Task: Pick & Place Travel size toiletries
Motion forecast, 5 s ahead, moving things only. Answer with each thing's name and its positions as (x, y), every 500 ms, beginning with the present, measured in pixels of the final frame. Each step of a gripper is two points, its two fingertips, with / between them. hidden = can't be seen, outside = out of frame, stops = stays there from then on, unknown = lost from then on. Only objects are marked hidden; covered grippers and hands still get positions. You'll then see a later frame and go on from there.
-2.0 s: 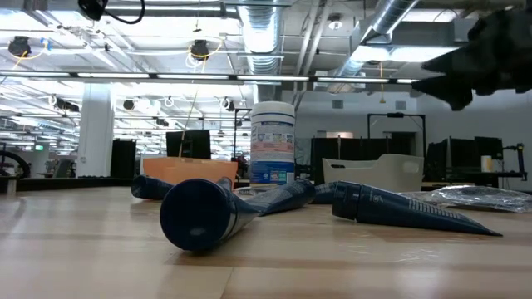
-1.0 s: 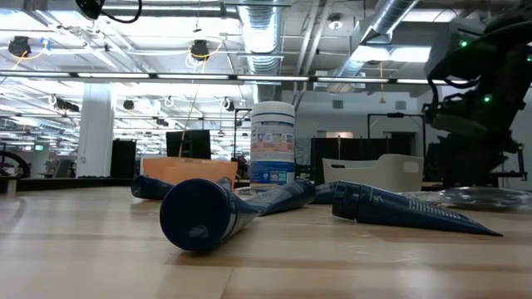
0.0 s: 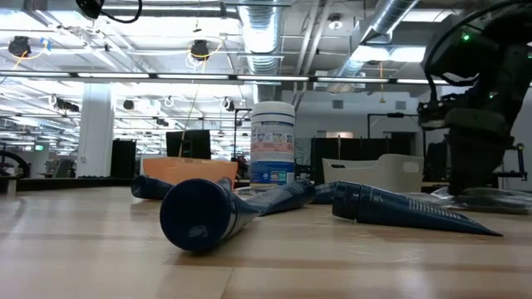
clear packet with dark contents: (482, 199) (480, 199) (432, 157) (339, 82) (309, 69) (306, 65) (304, 63) (304, 64) (298, 67) (254, 80) (212, 113)
robot's left gripper: outside outside outside (206, 5)/outside (260, 39)/(268, 22) (274, 52)/(283, 36) (280, 58)/(290, 41) (292, 57)/(298, 46) (293, 55)/(294, 53) (250, 67)/(251, 66) (208, 99)/(209, 99)
robot's right gripper: (451, 195)/(458, 197) (450, 196)/(452, 197) (409, 144)/(409, 144) (342, 71)/(342, 72) (316, 58)/(316, 58) (314, 53)/(314, 53) (313, 50)/(313, 50) (313, 49)/(313, 49) (313, 49)/(313, 49) (318, 53)/(325, 54) (320, 59)/(327, 60)

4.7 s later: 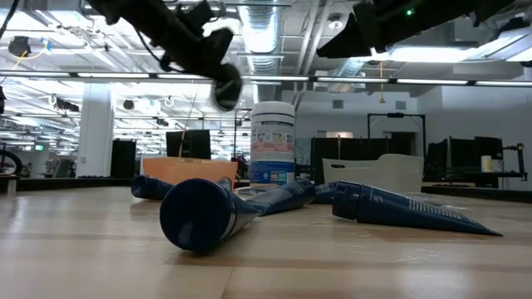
clear packet with dark contents: (226, 87) (203, 130) (196, 148) (194, 159) hidden hidden hidden hidden hidden hidden hidden
clear plastic toiletry packet: (417, 200) (417, 200) (417, 200) (417, 200) (417, 200) (417, 200) (416, 201) (413, 200) (411, 199) (377, 121) (330, 72)
robot's left gripper: (223, 77)/(225, 77) (205, 117)/(206, 117) (195, 133)/(197, 133) (190, 130)/(203, 136) (203, 121)/(217, 123) (223, 75)/(233, 65) (223, 73)/(233, 63) (223, 73)/(233, 62) (223, 73)/(233, 62) (228, 67)/(240, 49) (236, 64)/(245, 39)
robot's right gripper: (318, 54)/(327, 56) (323, 67)/(330, 67) (324, 70)/(330, 70) (329, 81)/(336, 82) (350, 111)/(358, 111) (390, 167)/(396, 168) (386, 201)/(394, 199) (394, 205)/(396, 204) (397, 196)/(397, 196) (372, 119)/(372, 119) (342, 72)/(342, 72)

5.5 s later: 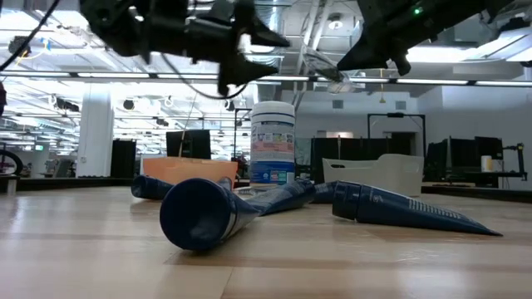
clear plastic toiletry packet: (325, 67) (325, 69) (322, 73) (306, 81) (237, 98) (197, 129) (189, 148) (190, 155) hidden hidden hidden
robot's left gripper: (277, 66)/(288, 43) (301, 69)/(314, 48) (306, 64)/(311, 56) (303, 63)/(303, 63) (219, 78)/(219, 78) (194, 121)/(194, 121) (190, 139)/(191, 139) (190, 141)/(193, 141) (180, 138)/(195, 137) (182, 81)/(196, 71) (186, 77)/(199, 65)
robot's right gripper: (338, 67)/(338, 67) (338, 67)/(338, 67) (338, 67)/(338, 67) (337, 52)/(341, 55) (348, 37)/(354, 46) (344, 56)/(348, 61) (346, 60)/(350, 65) (353, 76)/(359, 81) (353, 107)/(363, 110) (343, 174)/(357, 174) (347, 197)/(361, 195)

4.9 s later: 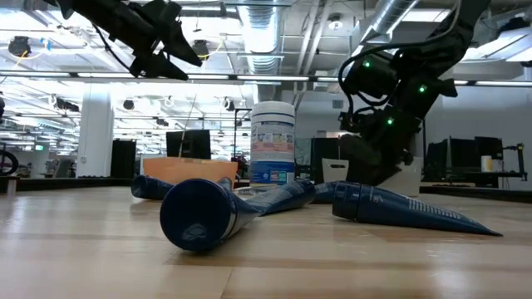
flat clear toiletry packet: hidden hidden (328, 159) (320, 122) (313, 110) (310, 107) (308, 105) (307, 110) (284, 107) (257, 120) (229, 133)
robot's left gripper: (186, 76)/(199, 64) (186, 77)/(199, 64) (189, 77)/(202, 62) (210, 85)/(218, 60) (251, 93)/(260, 67) (286, 102)/(296, 77) (287, 104)/(295, 87) (292, 95)/(292, 94) (272, 92)/(272, 91) (202, 89)/(203, 89) (196, 117)/(197, 116)
robot's right gripper: (346, 195)/(361, 193) (354, 194)/(355, 194) (344, 162)/(344, 162) (333, 120)/(333, 120) (325, 114)/(325, 114) (323, 111)/(323, 111) (321, 108)/(321, 108) (319, 107)/(320, 107) (318, 75)/(326, 81) (325, 65)/(331, 72) (323, 77)/(329, 83)

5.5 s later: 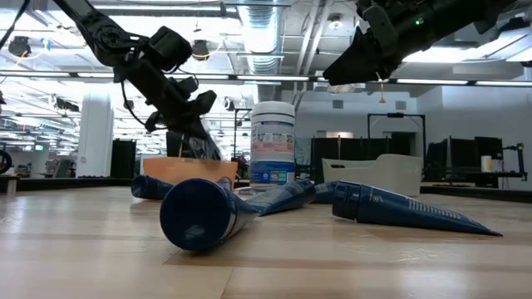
flat clear toiletry packet: (202, 145) (200, 150) (196, 148) (199, 150) (196, 161) hidden hidden hidden hidden hidden hidden
clear packet with grey contents: (263, 193) (263, 193) (263, 193) (263, 193) (263, 193) (263, 193) (263, 193) (263, 193) (263, 193) (262, 192) (264, 179)
robot's left gripper: (202, 135)/(203, 134) (200, 137)/(207, 135) (195, 138)/(212, 133) (197, 141)/(214, 135) (188, 138)/(206, 138) (197, 107)/(213, 97) (200, 47)/(208, 23) (202, 41)/(209, 15) stops
robot's right gripper: (324, 77)/(329, 83) (324, 77)/(329, 83) (325, 79)/(330, 84) (325, 79)/(330, 84) (325, 79)/(330, 85) (320, 122)/(334, 129) (279, 156)/(294, 153) (270, 174)/(289, 172) (263, 192)/(282, 191) (271, 197)/(277, 197) (280, 175)/(280, 175)

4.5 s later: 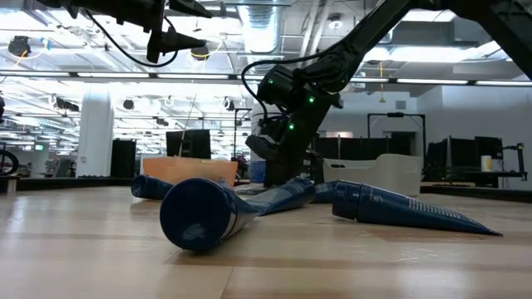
clear packet with grey contents: (262, 192) (264, 179) (267, 135) (258, 90) (248, 75) (248, 75) (250, 80) (229, 98) (190, 122) (181, 144) (177, 154)
robot's left gripper: (202, 41)/(209, 16) (202, 41)/(209, 16) (198, 64)/(207, 39) (197, 78)/(203, 52) (217, 86)/(221, 57) (227, 84)/(229, 68) (228, 77)/(228, 76) (220, 87)/(220, 87) (175, 108)/(175, 108) (161, 131)/(161, 131) (160, 146)/(163, 145)
robot's right gripper: (271, 197)/(277, 197) (280, 175)/(280, 175) (284, 121)/(284, 121) (278, 77)/(278, 77) (269, 64)/(269, 64) (269, 64)/(269, 64) (271, 67)/(274, 67) (333, 46)/(338, 48) (377, 51)/(382, 49) (380, 58)/(385, 56) (379, 57)/(384, 55)

